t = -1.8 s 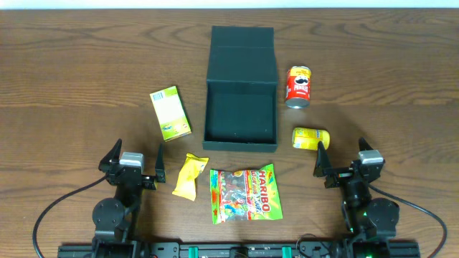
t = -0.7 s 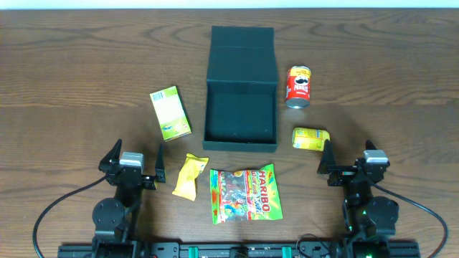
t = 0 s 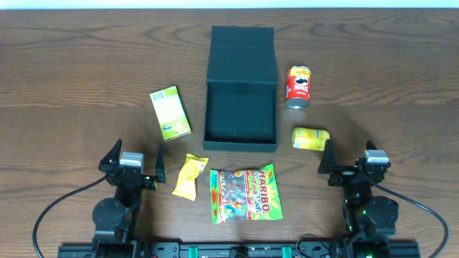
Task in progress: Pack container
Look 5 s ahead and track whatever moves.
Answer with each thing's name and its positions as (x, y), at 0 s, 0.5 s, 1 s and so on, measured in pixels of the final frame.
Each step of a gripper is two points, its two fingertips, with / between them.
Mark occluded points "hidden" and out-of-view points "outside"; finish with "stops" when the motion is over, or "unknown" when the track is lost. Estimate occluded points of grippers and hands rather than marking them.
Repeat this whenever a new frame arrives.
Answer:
robot's right gripper: (328, 141)/(366, 141) (348, 142)/(390, 147) (320, 135)/(353, 135) (297, 145)/(314, 150) (301, 177)/(318, 201) (302, 192)/(327, 208) (297, 186)/(324, 202) (273, 176)/(309, 184) (252, 184)/(289, 193) (247, 185)/(284, 191) (245, 181)/(269, 211)

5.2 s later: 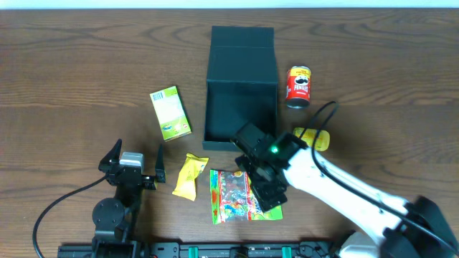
Haribo candy bag: (245, 195) (245, 195) (246, 195) (245, 194) (244, 193) (240, 192) (235, 191) (232, 185) (244, 159) (250, 136) (240, 123)
robot's right gripper: (245, 173)/(263, 205) (241, 162)/(256, 195) (237, 166)/(252, 197) (243, 178)/(250, 193) (244, 185)/(245, 188) (241, 190)/(241, 190) (237, 188)/(237, 188) (225, 182)/(225, 182) (236, 159)/(236, 159) (254, 116)/(254, 116) (237, 108)/(237, 108)

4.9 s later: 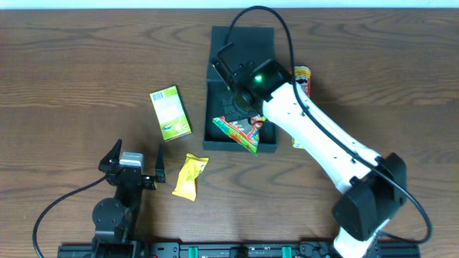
Haribo candy bag: (242, 125) (233, 117) (233, 117) (232, 117) (232, 116) (232, 116) (230, 117) (229, 118) stops
robot's right gripper: (239, 109)/(239, 109) (228, 104)/(229, 103) (230, 107)/(230, 107) (228, 114)/(228, 114) (229, 129)/(229, 129) (230, 127)/(230, 127) (231, 121)/(231, 121) (220, 128)/(220, 128) (224, 118)/(224, 118) (263, 108)/(263, 108) (310, 106)/(310, 106)

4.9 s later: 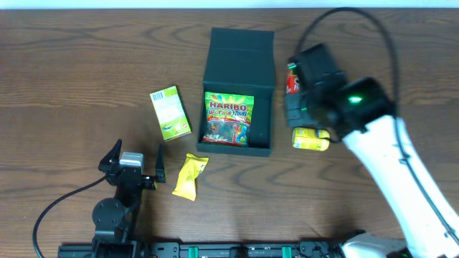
red Pringles can: (298, 87) (298, 87) (298, 87) (298, 87) (298, 87) (298, 87) (299, 87) (299, 90) (296, 94) (300, 91) (282, 100)
robot's right gripper: (297, 108)/(297, 108) (306, 120)/(327, 119) (288, 105)/(325, 97) (301, 79)/(337, 80) (287, 74)/(320, 78) (283, 83)/(314, 87) (287, 83)/(315, 87) (290, 85)/(310, 88) (287, 89)/(307, 91) (289, 85)/(311, 87) (272, 91)/(295, 90)

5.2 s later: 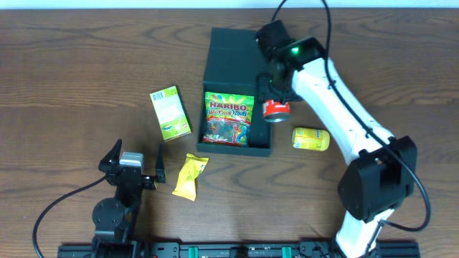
red Pringles can: (276, 102) (255, 116) (254, 125) (255, 128) stops
robot's right gripper: (265, 96)/(288, 94) (240, 109)/(263, 108) (241, 119)/(263, 119) (244, 126)/(267, 127) (244, 127)/(268, 128) (235, 127)/(238, 127) (248, 132)/(258, 132) (288, 122)/(310, 134) (304, 129)/(315, 163) (307, 124)/(311, 155) (313, 125)/(315, 156)

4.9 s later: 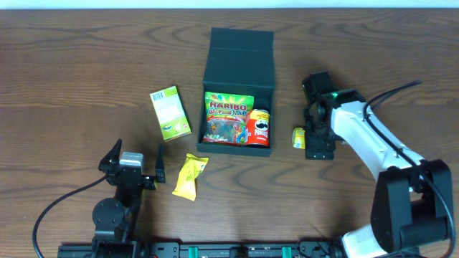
yellow cylindrical container: (311, 139) (311, 140) (311, 143) (310, 143) (308, 140) (301, 128) (295, 116) (288, 104) (278, 98) (265, 103) (260, 102)
robot's right gripper: (313, 125)/(315, 156) (311, 129)/(312, 157) (310, 135)/(311, 156) (308, 137)/(313, 154) (303, 137)/(315, 152) (301, 131)/(317, 141) (293, 122)/(312, 126) (279, 106)/(299, 103) (269, 103)/(287, 92) (260, 111)/(271, 96) (254, 109)/(258, 91)

